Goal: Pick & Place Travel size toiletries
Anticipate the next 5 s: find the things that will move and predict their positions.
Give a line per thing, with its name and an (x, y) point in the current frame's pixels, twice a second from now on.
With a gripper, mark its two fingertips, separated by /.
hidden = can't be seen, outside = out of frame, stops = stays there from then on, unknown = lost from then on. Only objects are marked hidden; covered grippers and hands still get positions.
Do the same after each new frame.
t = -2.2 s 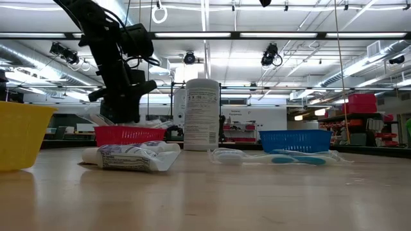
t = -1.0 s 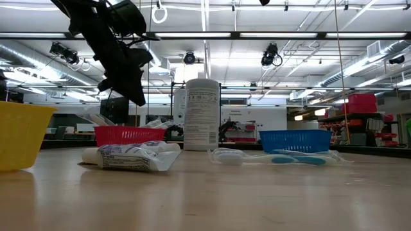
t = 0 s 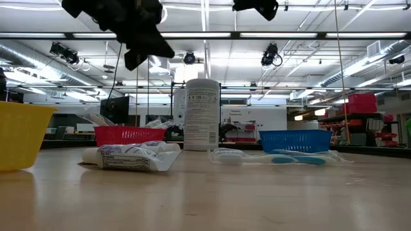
wrapped blue and white toothbrush: (276, 157) (276, 157) (276, 157) (276, 157) (276, 157) (276, 157) (276, 157) (276, 157) (276, 157) (271, 145) (257, 109)
robot's left gripper: (173, 57)/(173, 56) (176, 43)/(176, 43) (159, 12)/(159, 12) (153, 3)/(153, 2) (153, 5)/(153, 3) (154, 7)/(154, 6) stops
robot's right gripper: (237, 4)/(236, 9) (240, 20)/(239, 24) (270, 56)/(269, 58) (307, 112)/(299, 115) (318, 136)/(298, 139) (305, 142)/(287, 142) (304, 141)/(285, 141) (305, 157)/(285, 154) (300, 165)/(286, 162) (293, 163)/(289, 162) (257, 97)/(255, 99)

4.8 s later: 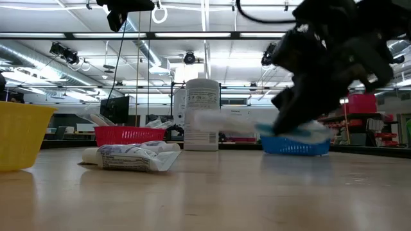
wrapped blue and white toothbrush: (263, 127) (247, 81) (231, 35) (227, 6) (230, 4) (232, 2) (234, 1) stops
robot's left gripper: (154, 8)/(154, 6) (154, 7)/(154, 5) (159, 5)/outside (183, 10)/outside outside outside outside outside outside outside outside
robot's right gripper: (274, 134)/(272, 135) (240, 59)/(240, 61) (226, 21)/(226, 24) (226, 8)/(227, 11) (226, 3)/(227, 7) (226, 0)/(226, 3) outside outside outside outside outside

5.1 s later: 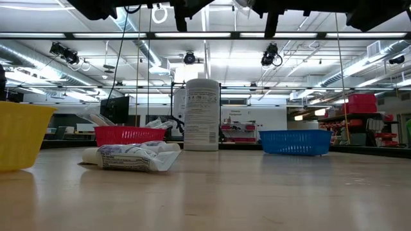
wrapped blue and white toothbrush: (236, 0) (235, 1) (235, 1) (235, 1) (235, 1) (231, 1) (208, 9) (184, 45) (148, 78) (135, 91) (128, 109)
robot's left gripper: outside outside outside outside outside outside outside (190, 36)/(190, 35) (156, 71)/(157, 70) (142, 85)/(144, 84) (138, 100)/(139, 99)
robot's right gripper: outside outside outside outside outside outside outside (225, 0)/(226, 12) (225, 17)/(226, 24) (225, 22)/(226, 28) (225, 23)/(226, 29)

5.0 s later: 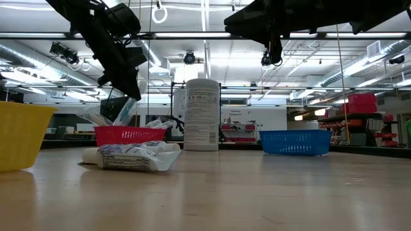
wrapped blue and white toothbrush: (128, 109) (131, 113) (132, 122) (134, 130) stops
robot's left gripper: (138, 100)/(139, 99) (135, 101)/(140, 99) (135, 100)/(143, 97) (155, 68)/(157, 63) (163, 31)/(162, 30) (158, 22)/(157, 21) (153, 21)/(152, 20) (146, 8)/(146, 7) (143, 6)/(143, 5) (150, 41)/(149, 39) (158, 83)/(155, 79)
robot's right gripper: (225, 23)/(226, 29) (225, 24)/(226, 30) (225, 24)/(226, 30) (226, 32)/(227, 35) (228, 40)/(229, 43) (232, 49)/(232, 52) (227, 28)/(227, 30) outside/(215, 0) outside/(216, 0) outside outside

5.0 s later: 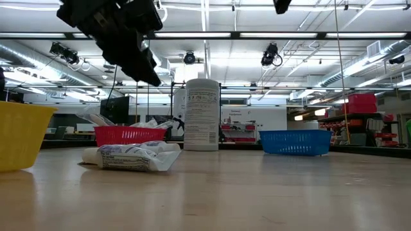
robot's left gripper: (158, 83)/(155, 79) (161, 95)/(145, 87) (162, 106)/(140, 103) (156, 129)/(135, 129) (156, 129)/(134, 129) (156, 129)/(134, 130) (156, 133)/(135, 135) (161, 154)/(142, 160) (154, 157)/(140, 160) (152, 157)/(144, 159) (152, 155)/(145, 156)

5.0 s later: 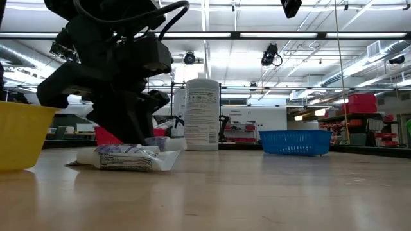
small white toothpaste tube: (156, 146) (172, 126) (189, 104) (199, 88) (199, 79) (199, 70) (203, 58) (216, 41) (229, 24) stops
robot's left gripper: (152, 155)/(145, 156) (171, 133)/(165, 134) (197, 106)/(193, 106) (188, 102)/(184, 102) (167, 96)/(163, 96) (176, 86)/(172, 85) (211, 56)/(210, 54) (230, 27)/(228, 22) stops
robot's right gripper: outside outside outside outside (261, 7)/(261, 8) (263, 9)/(263, 11) (270, 1)/(270, 7) (269, 2)/(267, 16) outside/(252, 10) (252, 4)/(249, 18) (243, 2)/(240, 12)

